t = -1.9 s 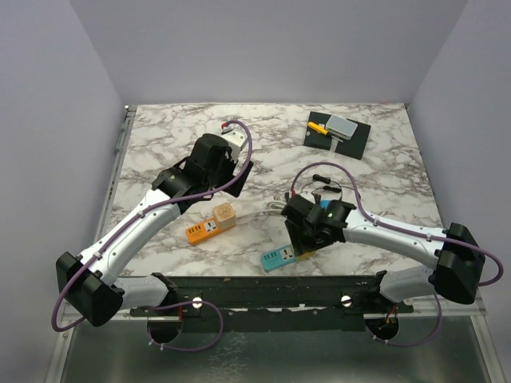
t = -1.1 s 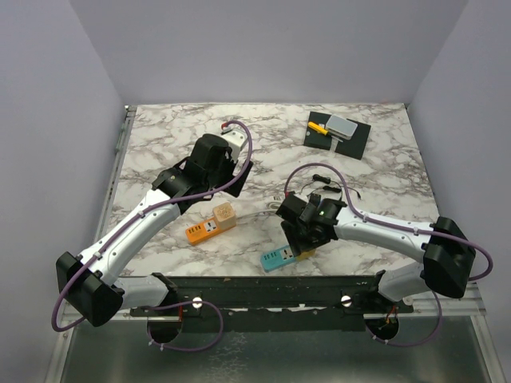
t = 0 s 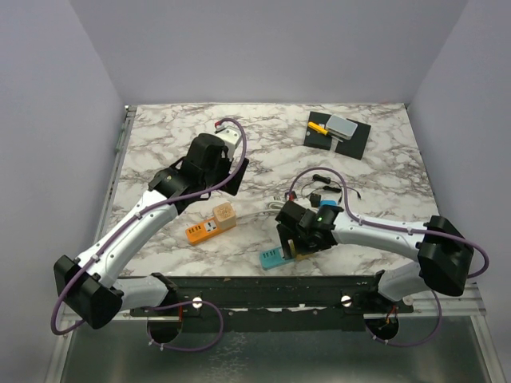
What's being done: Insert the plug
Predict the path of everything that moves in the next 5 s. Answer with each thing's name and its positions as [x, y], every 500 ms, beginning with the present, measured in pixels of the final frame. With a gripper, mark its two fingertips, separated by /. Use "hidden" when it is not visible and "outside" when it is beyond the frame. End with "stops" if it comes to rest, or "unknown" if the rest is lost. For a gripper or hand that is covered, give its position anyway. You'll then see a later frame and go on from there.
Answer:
teal power strip: [285, 254] [285, 254] [285, 254] [285, 252] [283, 246] stops
black plug adapter with cord: [291, 197] [291, 197] [291, 197] [291, 197] hidden hidden [291, 197] [291, 197] [291, 197] [274, 152] [263, 148]
robot's left gripper: [209, 166]/[237, 179] [208, 165]/[237, 178] [208, 165]/[237, 178] [209, 160]/[238, 173] [209, 157]/[239, 170] [210, 155]/[239, 168] [212, 158]/[241, 170] [211, 158]/[240, 170] [210, 157]/[239, 169] [207, 152]/[237, 164] [201, 142]/[233, 154]
robot's right gripper: [288, 255]/[314, 249] [296, 252]/[315, 247] [297, 254]/[315, 248] [297, 252]/[315, 247] [295, 243]/[313, 241] [283, 215]/[313, 213] [283, 173]/[306, 172] [281, 188]/[298, 186] [286, 196]/[294, 194] [268, 147]/[277, 145] [257, 133]/[265, 131]

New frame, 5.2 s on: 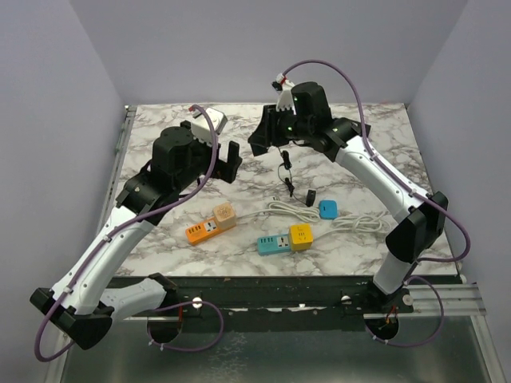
black plug adapter with cord: [259, 148] [247, 141] [245, 149] [238, 127] [222, 125] [219, 124] [218, 122] [214, 118] hidden hidden hidden
robot's left gripper: [211, 145]/[241, 159] [214, 151]/[236, 179] [218, 153]/[225, 178] [204, 125]/[234, 150] [211, 126]/[234, 142] [209, 121]/[229, 133] [217, 118]/[224, 122] [211, 119]/[218, 123] [217, 133]/[222, 140] [200, 175]/[203, 181] [160, 192]/[162, 197]
robot's right gripper: [250, 140]/[258, 138] [240, 132]/[246, 133] [238, 140]/[243, 142] [235, 114]/[236, 119] [221, 110]/[220, 115] [220, 109]/[219, 115] [218, 110]/[216, 116] [246, 119]/[249, 128] [252, 180]/[263, 163] [243, 215]/[247, 191] [227, 224]/[228, 198]

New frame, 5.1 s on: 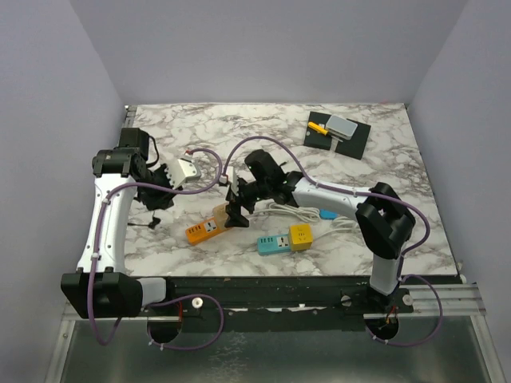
orange power strip: [210, 228] [209, 225] [209, 221] [209, 217] stops
beige cube adapter: [224, 215] [223, 213] [223, 210] [223, 207] stops
robot's left gripper: [165, 200]/[167, 206] [183, 212]/[184, 217] [185, 206]/[187, 211] [191, 202]/[192, 207] [175, 188]/[177, 193] [164, 203]/[164, 208] [198, 210]/[198, 216] [204, 212]/[203, 217] [207, 209]/[206, 214] stops
robot's right gripper: [225, 226]/[225, 201] [221, 228]/[221, 203] [222, 214]/[228, 192] [233, 206]/[243, 181] [245, 210]/[259, 187] [260, 193]/[281, 179] [269, 183]/[293, 172] [269, 183]/[292, 171] stops

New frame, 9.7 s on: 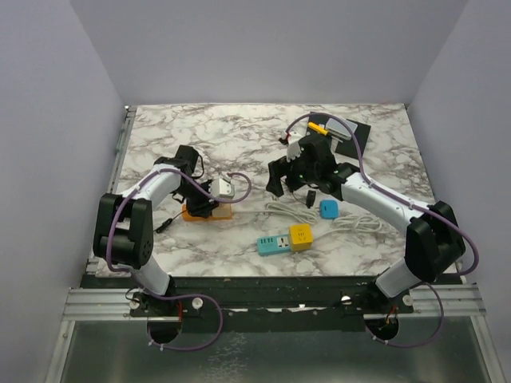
black plug adapter with cord: [311, 197] [311, 197] [311, 197] [311, 197] [311, 197] [309, 191] [301, 180] [288, 173] [275, 166] [266, 166] [263, 168]
robot's left gripper: [207, 210]/[207, 219] [204, 207]/[204, 229] [204, 178]/[208, 202] [203, 160]/[211, 183] [212, 166]/[224, 190] [210, 164]/[223, 189] [217, 137]/[225, 169] [230, 134]/[245, 167] [254, 153]/[263, 173] [263, 157]/[266, 167] [263, 160]/[264, 163]
robot's right gripper: [267, 187]/[287, 176] [266, 187]/[286, 176] [265, 186]/[286, 174] [296, 176]/[322, 171] [303, 196]/[328, 194] [307, 196]/[313, 196] [291, 159]/[298, 158] [273, 163]/[276, 159] [273, 165]/[272, 158] [265, 169]/[264, 161] [262, 169]/[261, 155]

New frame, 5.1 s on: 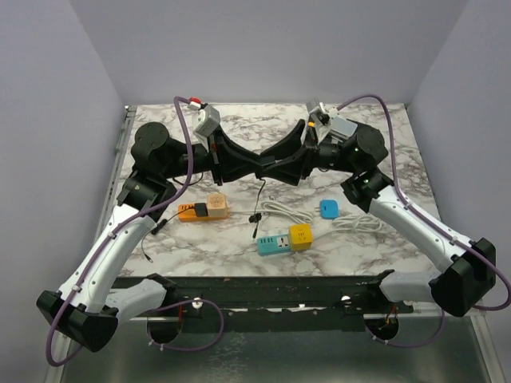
black plug adapter with cord: [263, 168] [260, 180] [257, 188] [257, 189] [259, 188] [257, 186] [259, 187] [254, 191] [253, 192] [251, 195] [243, 204]
robot's left gripper: [262, 160]/[263, 164] [258, 175]/[259, 180] [256, 181]/[257, 186] [255, 173]/[258, 193] [253, 176]/[257, 203] [257, 188]/[258, 194] [255, 188]/[256, 195] [253, 191]/[254, 198] [252, 190]/[253, 203] [253, 193]/[253, 200] [236, 204]/[236, 212]
robot's right gripper: [261, 169]/[261, 154] [266, 174]/[264, 152] [259, 197]/[258, 178] [257, 193]/[257, 186] [261, 188]/[261, 180] [257, 188]/[257, 180] [261, 197]/[261, 177] [257, 192]/[257, 184] [257, 193]/[257, 189] [256, 196]/[255, 189] [273, 195]/[288, 171]

